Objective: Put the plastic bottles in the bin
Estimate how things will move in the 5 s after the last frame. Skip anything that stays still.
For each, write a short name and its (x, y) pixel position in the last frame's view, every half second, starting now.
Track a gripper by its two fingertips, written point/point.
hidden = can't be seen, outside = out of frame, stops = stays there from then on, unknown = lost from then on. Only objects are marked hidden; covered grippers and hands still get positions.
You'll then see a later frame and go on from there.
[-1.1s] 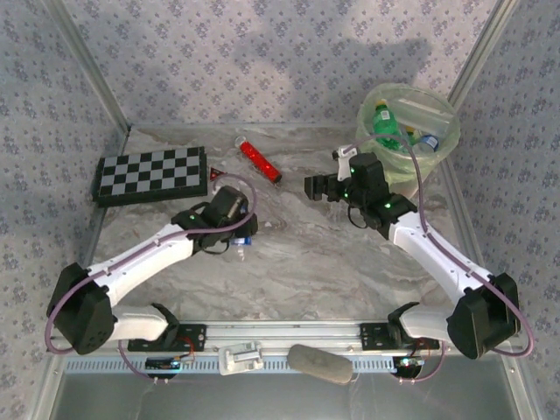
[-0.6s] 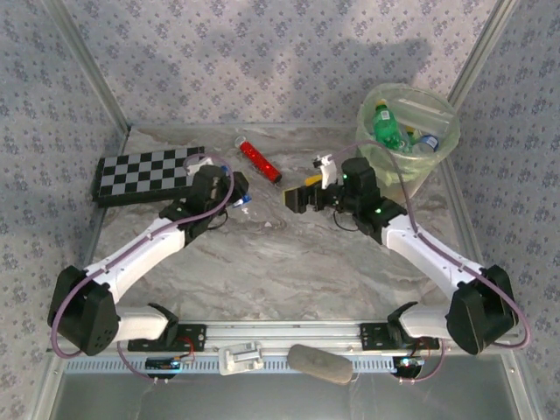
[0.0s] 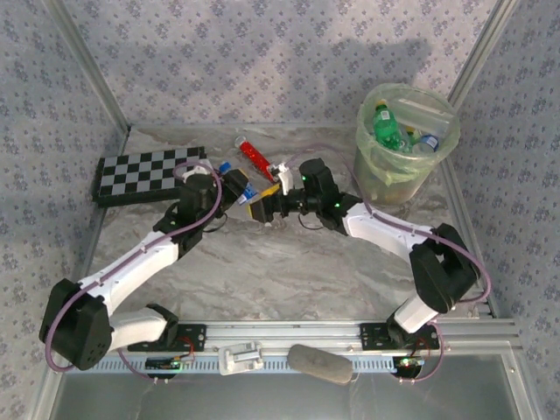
clear water bottle with blue cap and label: (244, 190) (247, 188) (260, 183) (321, 145) (392, 130) (421, 124) (418, 126) (411, 127) stops
robot's left gripper: (235, 184)/(243, 175) (238, 184)/(245, 175) (229, 189)/(243, 170) (224, 195)/(243, 179) (243, 202)/(263, 188) (245, 195)/(266, 181) (243, 197)/(264, 183) (240, 195)/(262, 182) (231, 197)/(253, 184) (215, 194)/(238, 179) (170, 196)/(197, 179)
robot's right gripper: (248, 207)/(262, 196) (243, 207)/(254, 199) (253, 205)/(262, 198) (310, 158)/(326, 150) (394, 148)/(414, 148) (415, 142)/(435, 144) (403, 131)/(440, 135) (390, 123)/(420, 126) (383, 121)/(414, 123) (367, 129)/(403, 125) (317, 208)/(345, 194)

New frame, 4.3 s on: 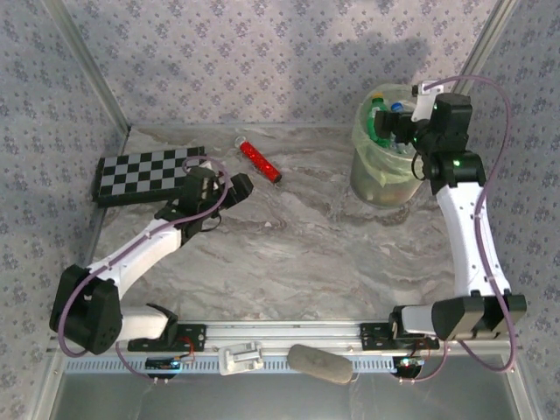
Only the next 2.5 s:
robot's left gripper: (224, 196)/(247, 182) (182, 191)/(207, 174) (150, 207)/(182, 194) (141, 208)/(172, 200) (146, 208)/(177, 201) (152, 207)/(183, 202)
robot's right gripper: (382, 114)/(419, 114) (316, 195)/(345, 181) (344, 208)/(374, 199) (361, 205)/(392, 201) (377, 201)/(407, 203) (375, 199)/(404, 201)

